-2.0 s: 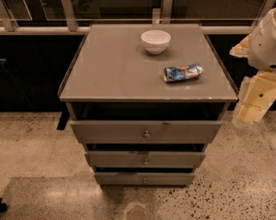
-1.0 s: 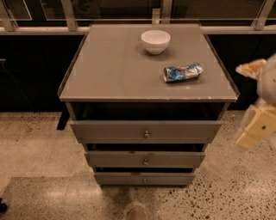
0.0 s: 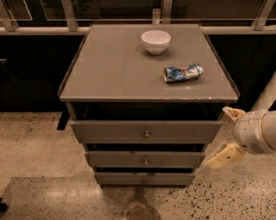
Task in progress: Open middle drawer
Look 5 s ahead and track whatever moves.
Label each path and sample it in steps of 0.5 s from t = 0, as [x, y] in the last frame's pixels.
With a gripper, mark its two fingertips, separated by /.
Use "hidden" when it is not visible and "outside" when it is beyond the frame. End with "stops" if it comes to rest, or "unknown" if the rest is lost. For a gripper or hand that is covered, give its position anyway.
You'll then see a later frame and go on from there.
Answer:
robot gripper: [223, 109]/[205, 164] [226, 118]/[203, 175] [226, 142]/[195, 191] [216, 151]/[185, 190] [207, 156]/[182, 185] [197, 163]/[187, 176] [193, 168]/[192, 171] [184, 163]/[183, 165] [176, 157]/[175, 160] [169, 152]/[169, 154] [166, 146]/[166, 149]

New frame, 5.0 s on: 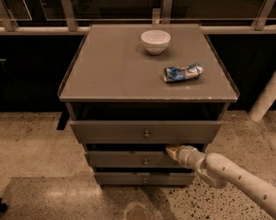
gray middle drawer: [145, 153] [145, 153] [145, 153] [145, 153] [145, 155] [145, 155] [145, 155] [145, 155] [145, 155] [145, 156] [144, 158]
robot gripper: [166, 146]/[166, 149] [166, 147]/[166, 149] [166, 147]/[166, 150] [167, 148]/[166, 151] [168, 149]/[167, 152] [168, 147]/[168, 149] [170, 144]/[170, 146] [170, 144]/[170, 147] [170, 147]/[170, 150] [171, 148]/[170, 151] [172, 151]/[172, 153]

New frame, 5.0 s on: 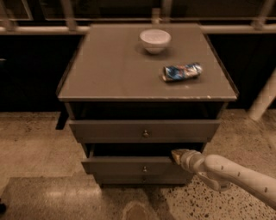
gray middle drawer: [144, 158] [145, 161] [145, 163] [145, 165] [145, 165] [145, 165] [145, 165] [145, 167] [145, 171] [145, 174] [145, 176]
robot gripper: [172, 151]/[172, 153] [173, 156]/[173, 159] [175, 162]/[174, 165] [175, 163]/[175, 166] [173, 156]/[173, 159] [173, 158]/[173, 160] [172, 161]/[172, 164] [173, 163]/[173, 166] [175, 166]/[175, 169] [177, 170]/[176, 172] [176, 158]/[176, 160]

